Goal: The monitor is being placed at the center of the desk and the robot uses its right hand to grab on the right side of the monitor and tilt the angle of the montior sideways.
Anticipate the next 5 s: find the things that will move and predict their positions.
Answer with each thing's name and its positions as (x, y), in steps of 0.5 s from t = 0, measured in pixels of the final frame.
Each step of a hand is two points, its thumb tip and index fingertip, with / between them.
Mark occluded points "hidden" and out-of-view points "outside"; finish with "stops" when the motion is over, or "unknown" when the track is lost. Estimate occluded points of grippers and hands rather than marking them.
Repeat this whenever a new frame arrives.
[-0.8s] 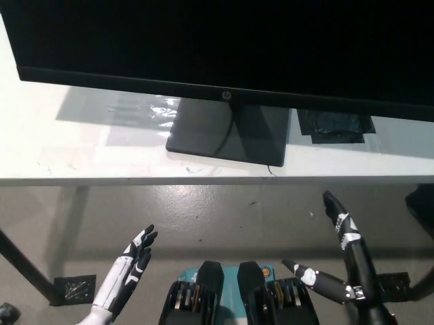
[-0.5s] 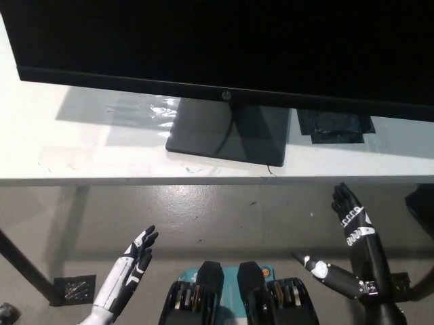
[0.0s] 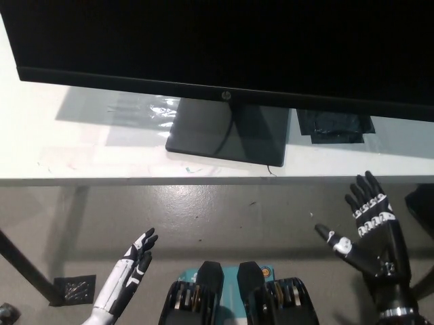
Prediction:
right robot hand: (317, 226)/(368, 172) (344, 183)/(387, 144) (360, 140)/(387, 128) (361, 133)/(370, 123) (367, 114)/(362, 114) (368, 106)/(359, 110) (366, 103)/(356, 108) (365, 99)/(355, 104) (364, 82)/(356, 92) (361, 60)/(356, 79) (359, 53)/(354, 72)

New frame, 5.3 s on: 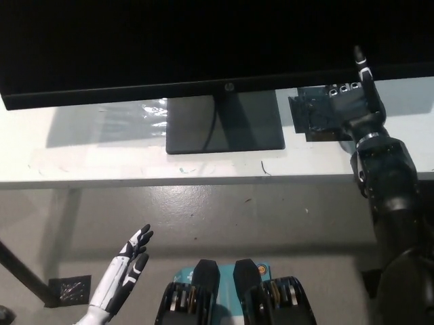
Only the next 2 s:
right robot hand: (357, 47)/(353, 66) (370, 54)/(372, 69) (371, 160)/(395, 134) (344, 234)/(388, 180) (304, 265)/(347, 204)

